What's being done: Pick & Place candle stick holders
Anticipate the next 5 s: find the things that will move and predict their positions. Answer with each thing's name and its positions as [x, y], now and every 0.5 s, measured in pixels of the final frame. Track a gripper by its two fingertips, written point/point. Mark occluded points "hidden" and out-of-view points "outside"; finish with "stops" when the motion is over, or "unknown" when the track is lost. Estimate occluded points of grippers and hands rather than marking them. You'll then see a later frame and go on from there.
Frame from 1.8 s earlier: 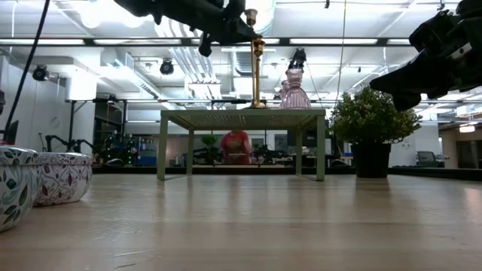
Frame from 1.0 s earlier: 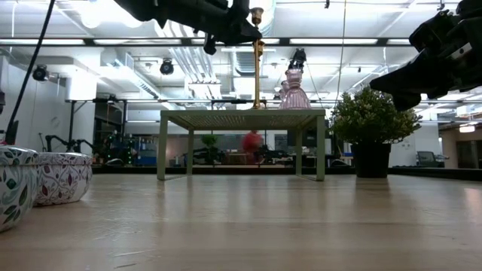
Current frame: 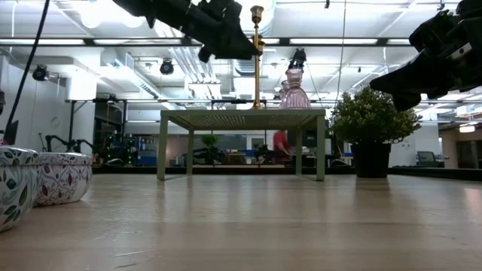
candle tin with red leaf pattern: [58, 178] [58, 178] [58, 178] [58, 178] [58, 178] [58, 178] [58, 179] [59, 179] [70, 171] [139, 119] [190, 85]
robot's left gripper: [249, 55]/[255, 51] [236, 61]/[240, 56] [184, 71]/[179, 60] [183, 79]/[180, 65] [144, 111]/[129, 83] [69, 152]/[38, 126] [56, 186]/[10, 170] [61, 189]/[16, 178] [82, 181]/[50, 174] [148, 129]/[142, 114] [195, 76]/[208, 63]

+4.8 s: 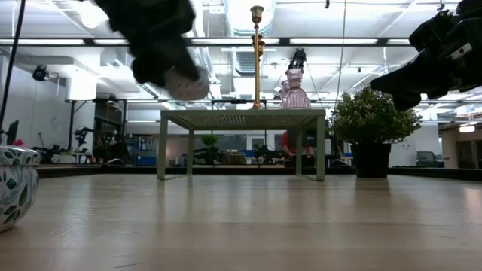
candle tin with red leaf pattern: [187, 83] [194, 87] [202, 92] [209, 103] [214, 111] stops
robot's left gripper: [186, 95]/[196, 78] [194, 72]/[211, 63] [193, 91]/[210, 85] [200, 106]/[217, 101] [206, 117]/[224, 111] [207, 116]/[223, 111] [204, 116]/[224, 109] [198, 106]/[216, 100] [185, 84]/[200, 70] [165, 85]/[166, 51] [102, 57]/outside

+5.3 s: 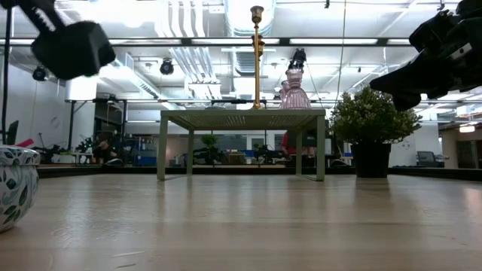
candle tin with green leaf pattern: [8, 188] [1, 187] [11, 187] [21, 187] [77, 146] [134, 104] [182, 73] [198, 88] [209, 100] [216, 107] [216, 107]
robot's left gripper: [83, 75]/outside [5, 161]/outside [7, 214]/outside [41, 205]/outside [90, 188]/[35, 176] [153, 124]/[132, 99] [196, 74]/[199, 54] [198, 87]/[213, 79] [206, 106]/[221, 101] [209, 109]/[225, 104] [208, 110]/[226, 104]

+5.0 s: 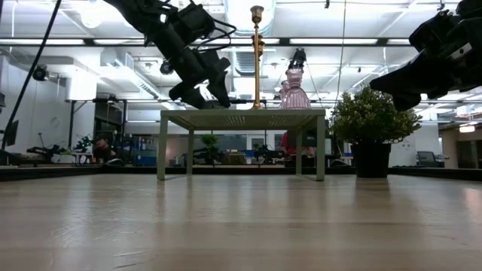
pink patterned candle tin: hidden hidden hidden hidden hidden hidden hidden hidden hidden [13, 161] [73, 111]
robot's left gripper: [208, 110]/[226, 104] [206, 95]/[225, 87] [181, 76]/[193, 60] [103, 61]/[89, 18] outside outside outside outside outside [26, 188]/outside [110, 126]/[83, 108]

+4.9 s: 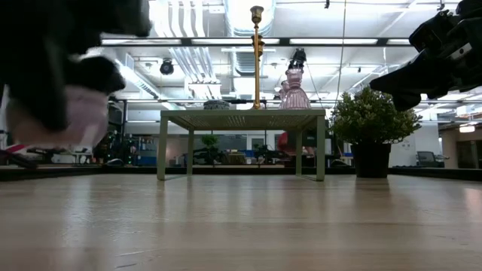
pink patterned candle tin: [58, 117] [134, 87] [197, 68] [208, 90] [211, 99] [211, 100] stops
robot's left gripper: [94, 144]/[61, 131] [173, 74]/[170, 56] [202, 79]/[212, 70] [207, 102]/[220, 96] [210, 103]/[224, 99] [208, 107]/[222, 103] [208, 108]/[225, 103] [212, 95]/[229, 88] [196, 82]/[208, 75] [194, 55]/[194, 55] [140, 59]/[140, 59]

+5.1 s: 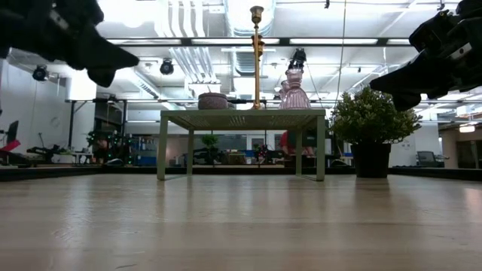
robot's left gripper: [135, 58]/[135, 57] [117, 56]/[117, 56] [115, 69]/[115, 69] [117, 77]/[117, 77] stops
robot's right gripper: [371, 85]/[371, 85] [371, 85]/[371, 85] [371, 85]/[371, 85] [371, 85]/[371, 85] [372, 77]/[372, 77] [380, 39]/[380, 39] [385, 28]/[385, 28] stops

